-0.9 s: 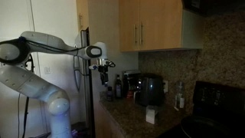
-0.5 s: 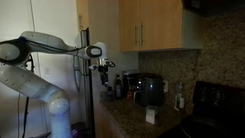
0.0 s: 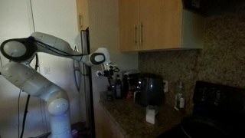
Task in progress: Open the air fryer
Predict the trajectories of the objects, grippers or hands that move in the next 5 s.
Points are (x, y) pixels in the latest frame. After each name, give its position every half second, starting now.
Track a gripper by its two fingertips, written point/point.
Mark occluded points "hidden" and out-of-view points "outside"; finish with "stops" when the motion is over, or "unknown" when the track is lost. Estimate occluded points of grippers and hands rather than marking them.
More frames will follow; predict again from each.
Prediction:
black air fryer basket: (145, 98) (145, 98) (145, 98) (145, 98) (145, 98) (145, 98) (145, 98) (145, 98) (142, 99) (139, 100) (140, 100)
robot gripper: (115, 91)/(113, 89) (126, 96)/(123, 94) (128, 95)/(124, 93) (131, 93)/(127, 92) (134, 94)/(131, 93) (137, 94)/(134, 92) (138, 94)/(135, 93) (137, 94)/(134, 93) (134, 95)/(132, 94) (131, 96)/(129, 95) (131, 94)/(128, 93)

